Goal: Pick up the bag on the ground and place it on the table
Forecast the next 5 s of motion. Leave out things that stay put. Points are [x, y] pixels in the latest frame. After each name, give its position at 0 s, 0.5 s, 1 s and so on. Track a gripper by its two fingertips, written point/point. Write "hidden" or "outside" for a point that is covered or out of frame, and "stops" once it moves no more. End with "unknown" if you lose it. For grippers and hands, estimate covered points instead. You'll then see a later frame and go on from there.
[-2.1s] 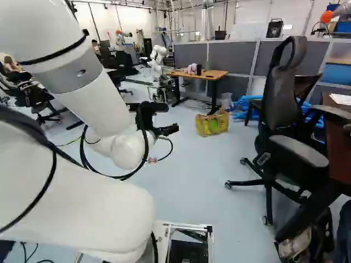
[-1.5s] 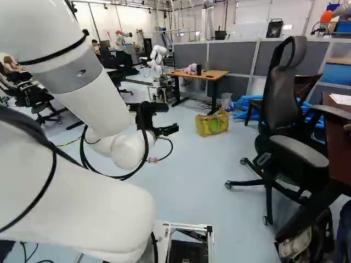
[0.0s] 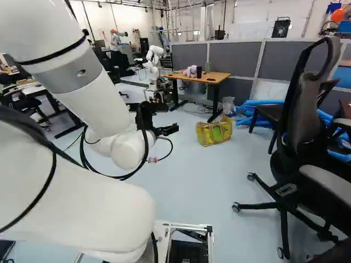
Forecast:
yellow-green tote bag: [214, 132] [214, 138] [215, 144] [216, 152] [218, 161] [214, 167] [201, 171] [187, 173] [175, 174] [174, 175] [173, 178]

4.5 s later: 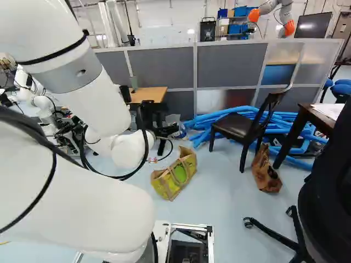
yellow-green tote bag: [174, 175] [173, 178] [173, 181] [172, 184] stops
black two-finger gripper: [178, 128]/[161, 127] [178, 127]/[161, 126] [178, 127]/[161, 125] [178, 126]/[161, 125] [178, 123]/[161, 121] [178, 122]/[161, 121] [178, 124]/[162, 123] [179, 127]/[162, 125] [179, 130]/[163, 129] [179, 133]/[163, 132] [179, 136]/[163, 135]

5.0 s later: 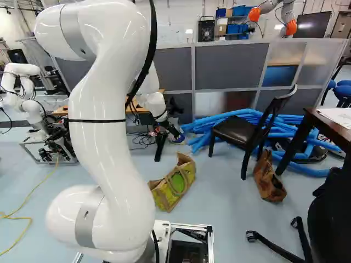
black two-finger gripper: [179, 136]/[163, 135] [180, 140]/[164, 139] [180, 144]/[164, 142] [180, 147]/[164, 146] [180, 151]/[165, 150] [181, 155]/[166, 154] [182, 158]/[166, 157] [182, 162]/[167, 161] [182, 165]/[167, 164] [182, 168]/[168, 167] [183, 171]/[168, 169]

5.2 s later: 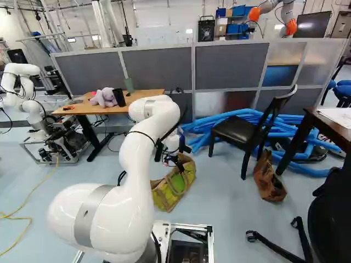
yellow-green tote bag: [172, 184] [172, 184] [172, 184] [172, 184] [173, 185] [173, 185] [173, 183] [173, 180] [172, 178] [172, 175] [172, 172]
black two-finger gripper: [183, 172]/[168, 171] [183, 175]/[169, 174] [183, 178]/[169, 176] [183, 180]/[170, 179] [179, 182]/[174, 181] [177, 180]/[174, 180] [176, 178]/[174, 178] [175, 175]/[173, 175] [175, 172]/[173, 172] [175, 169]/[173, 169] [175, 166]/[173, 166]

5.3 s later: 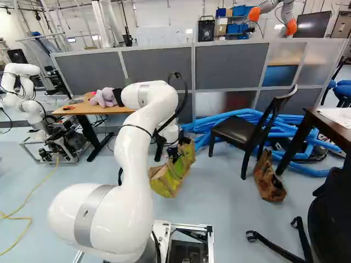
yellow-green tote bag: [172, 169] [172, 165] [172, 162] [172, 159] [172, 155] [172, 152] [172, 148] [172, 144] [172, 140] [172, 136] [172, 131]
black two-finger gripper: [175, 164]/[173, 164] [175, 160]/[173, 160] [175, 157]/[173, 157] [175, 153]/[173, 153] [175, 149]/[173, 149] [175, 145]/[173, 145] [176, 141]/[173, 141] [176, 136]/[174, 136] [176, 131]/[174, 131] [176, 126]/[174, 126] [177, 121]/[174, 121]

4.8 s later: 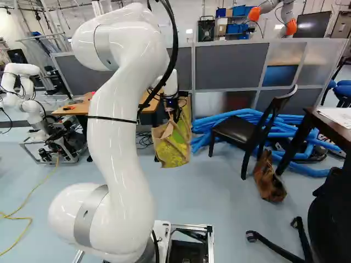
yellow-green tote bag: [172, 133] [172, 129] [173, 124] [173, 119] [174, 113] [174, 109] [174, 106] [173, 103] [173, 98] [173, 93] [172, 86]
black two-finger gripper: [177, 123]/[174, 123] [177, 117]/[174, 117] [177, 112]/[175, 112] [177, 105]/[175, 105] [178, 99]/[175, 99] [178, 94]/[175, 94] [177, 90]/[175, 90] [177, 85]/[174, 85] [177, 80]/[174, 80] [176, 75]/[174, 75] [176, 68]/[173, 68]

